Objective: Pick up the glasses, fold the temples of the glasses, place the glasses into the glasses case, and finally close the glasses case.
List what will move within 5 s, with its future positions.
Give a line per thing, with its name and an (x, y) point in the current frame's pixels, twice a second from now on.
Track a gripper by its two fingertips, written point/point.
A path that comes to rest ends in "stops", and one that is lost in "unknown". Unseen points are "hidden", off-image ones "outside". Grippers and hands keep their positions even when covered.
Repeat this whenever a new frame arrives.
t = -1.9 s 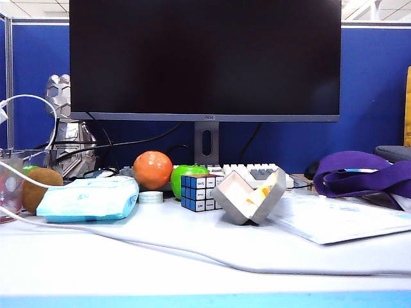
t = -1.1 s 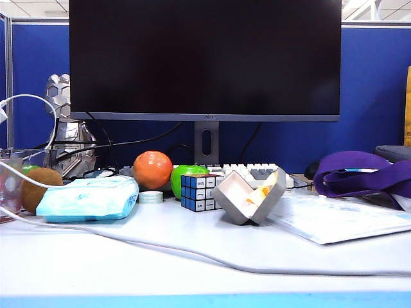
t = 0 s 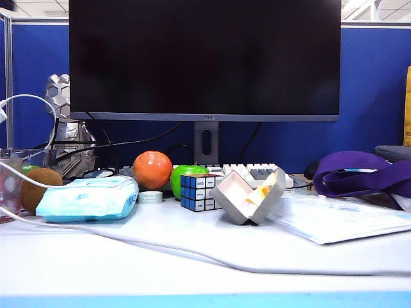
black-framed glasses: (100, 175) (100, 175) (100, 175) (100, 175) (100, 175) (99, 174) (107, 150) (161, 120) hidden hidden hidden
robot's left gripper: (18, 9)/(20, 9) (101, 61)/(103, 61) (113, 119)/(115, 118) (113, 139)/(130, 132) (110, 147)/(130, 139) (118, 148)/(120, 147) (133, 122)/(135, 121) (173, 93)/(175, 91) outside outside outside

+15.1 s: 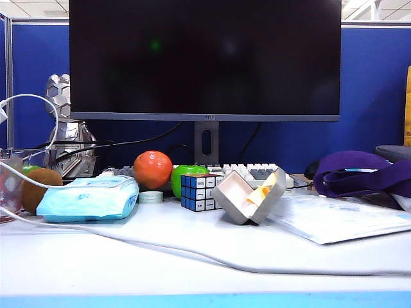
black-framed glasses: hidden hidden hidden hidden hidden hidden hidden hidden hidden (329, 3) (339, 44)
gray glasses case: (249, 198) (249, 198) (249, 198) (249, 198) (249, 198) (249, 198) (261, 195) (256, 116) (245, 88) (204, 135) (222, 161)
robot's left gripper: outside outside outside outside (231, 86)/(233, 84) (213, 204)/(240, 195) (239, 208)/(245, 206) (236, 134)/(242, 130) (221, 108)/(225, 103) (175, 142)/(180, 141) (188, 148)/(192, 151)
robot's right gripper: outside outside outside outside outside outside outside outside outside outside (323, 26)/(326, 29)

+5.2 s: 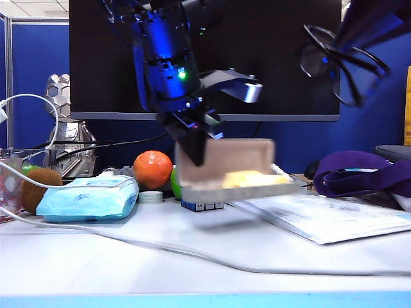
black-framed glasses: (344, 65) (352, 86) (344, 122) (347, 124) (349, 125) (349, 125) (322, 118) (279, 135) (235, 174) (245, 194) (246, 205)
gray glasses case: (232, 172) (254, 176) (260, 189) (248, 193) (234, 189) (232, 210) (224, 214) (221, 214) (222, 214) (225, 214) (230, 212)
papers in clear plastic sleeve: (324, 214) (324, 214) (324, 214) (325, 214) (330, 214) stops
robot's left gripper: (200, 161)/(203, 165) (219, 167)/(221, 170) (225, 181)/(227, 184) (223, 181)/(229, 187) (216, 141)/(223, 145) (208, 183)/(222, 191) (196, 126)/(211, 129) (147, 121)/(158, 124) (143, 124)/(154, 125) stops
robot's right gripper: (330, 52)/(333, 55) (339, 76)/(341, 76) (332, 119)/(333, 119) (339, 118)/(339, 117) (341, 120)/(341, 119) (338, 120)/(339, 119) (329, 114)/(330, 113) (266, 134)/(266, 132) (224, 178)/(223, 175) (240, 199)/(238, 196) (238, 212)/(235, 209)

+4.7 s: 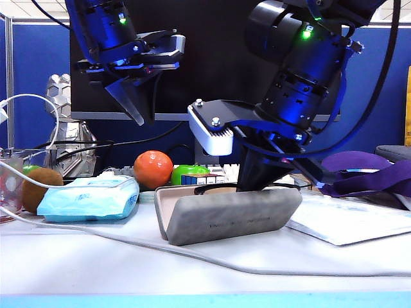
black-framed glasses: (247, 198) (245, 208) hidden hidden hidden hidden hidden hidden hidden hidden hidden
robot's left gripper: (143, 124)/(154, 125) (142, 124)/(154, 125) (143, 125)/(155, 126) (160, 124)/(165, 124) (200, 173)/(202, 173) (208, 180)/(210, 180) (215, 186)/(217, 186) (222, 185)/(224, 185) (224, 186)/(226, 185) (227, 176)/(228, 175) (203, 171)/(205, 170)
robot's right gripper: (240, 200)/(238, 197) (240, 215)/(234, 207) (245, 181)/(235, 161) (280, 90)/(281, 89) (277, 126)/(278, 127) (277, 161)/(278, 162) (309, 196)/(310, 196) (297, 205)/(298, 206) (292, 207)/(294, 208) (285, 216)/(286, 216) (281, 215)/(282, 215)

